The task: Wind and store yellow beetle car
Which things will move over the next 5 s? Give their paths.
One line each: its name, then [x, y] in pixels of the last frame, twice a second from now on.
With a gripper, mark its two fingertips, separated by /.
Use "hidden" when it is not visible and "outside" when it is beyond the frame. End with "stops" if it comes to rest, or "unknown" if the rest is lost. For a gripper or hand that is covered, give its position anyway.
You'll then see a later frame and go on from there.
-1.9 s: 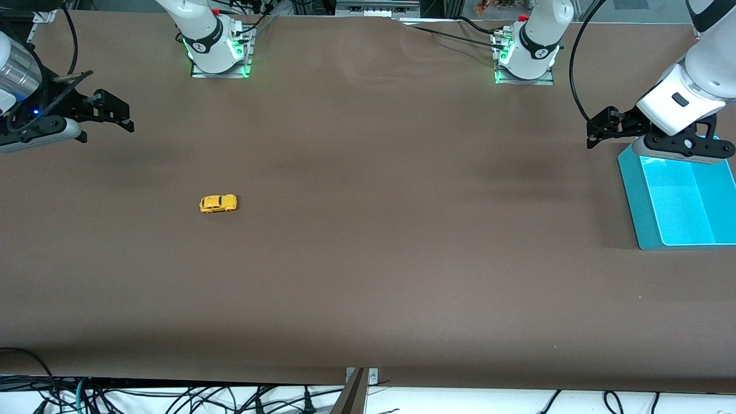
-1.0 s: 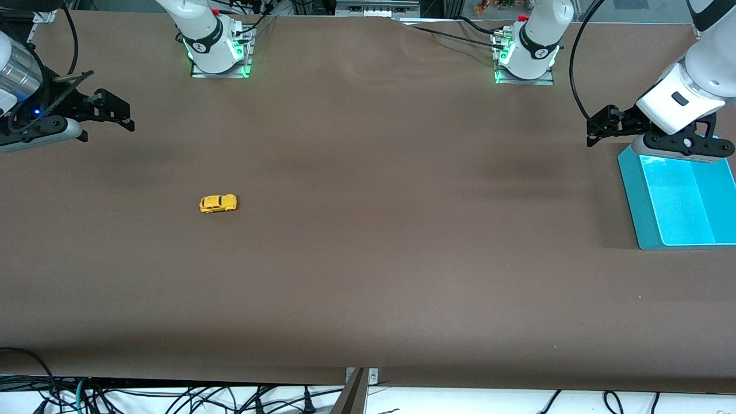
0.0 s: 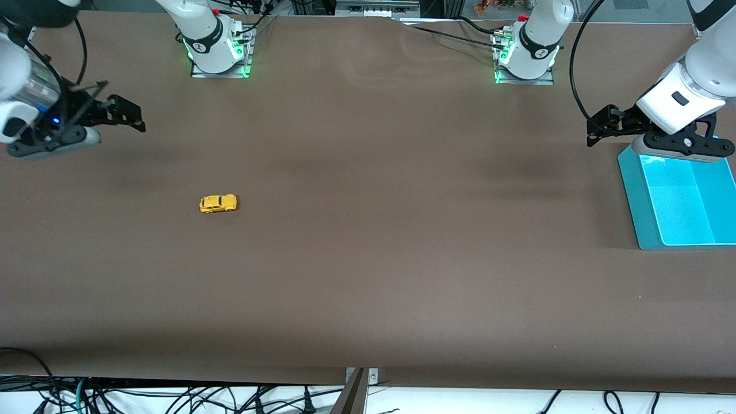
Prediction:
yellow beetle toy car: [219, 204] [219, 204] [219, 204] [219, 204] [222, 203] [231, 203] [243, 202] [259, 201] [246, 202] [210, 206] [222, 207]
robot's right gripper: [101, 139]/[142, 129] [147, 173]/[182, 158] [182, 204]/[201, 176] [206, 207]/[212, 178] [215, 213]/[218, 187] [218, 208]/[220, 197] [257, 204]/[258, 192] [273, 203]/[273, 191] [248, 206]/[249, 195] [205, 211]/[206, 199] [198, 211]/[199, 199]

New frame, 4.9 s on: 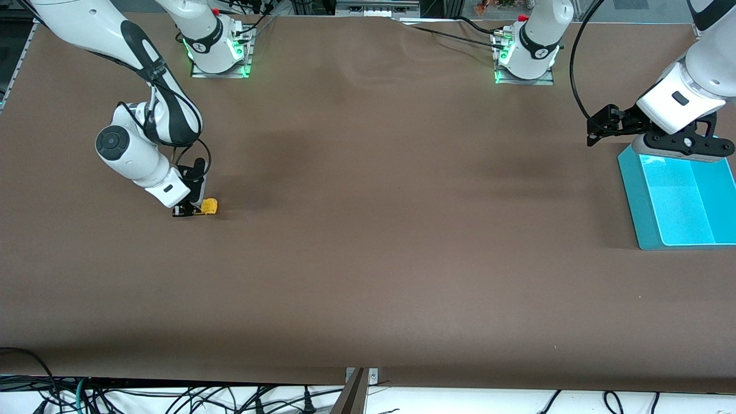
yellow beetle toy car: [199, 207] [280, 206] [362, 205] [447, 203] [551, 199] [601, 197] stops
robot's left gripper: [591, 142]/[636, 147] [591, 142]/[636, 147] [591, 142]/[636, 147] [590, 138]/[635, 144] [585, 133]/[630, 140] [582, 128]/[626, 135] [594, 130]/[633, 150] [621, 139]/[647, 170] [623, 159]/[634, 191] [617, 182]/[618, 211] [610, 179]/[610, 207]
robot's right gripper: [197, 211]/[199, 200] [201, 217]/[204, 192] [187, 223]/[191, 191] [127, 201]/[147, 167] [84, 161]/[123, 141] [79, 151]/[121, 140] [78, 146]/[120, 138] [75, 146]/[117, 138] [66, 143]/[110, 135] stops

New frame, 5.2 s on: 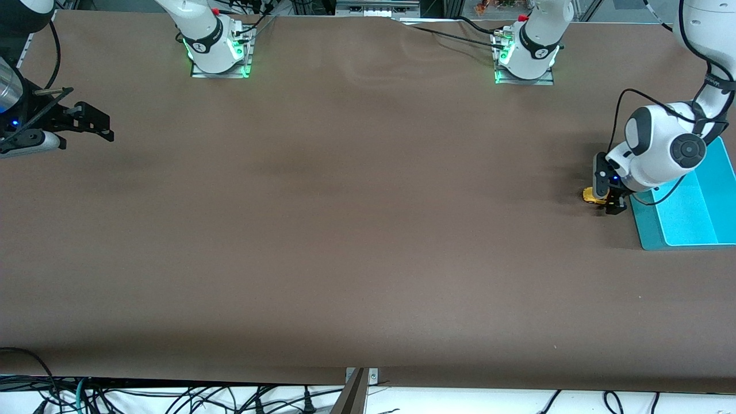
yellow beetle toy car: [601, 197] [602, 197] [613, 195] [639, 190] [662, 192] [671, 193] [669, 193] [669, 193] [669, 193] [669, 193] hidden
robot's left gripper: [604, 179]/[604, 207] [601, 192]/[601, 207] [611, 188]/[611, 204] [648, 178]/[647, 197] [690, 172]/[690, 189] [666, 186]/[666, 203] [695, 178]/[694, 210] [701, 171]/[703, 209] [615, 166]/[634, 202] [555, 146]/[591, 173] [591, 170]/[637, 183]

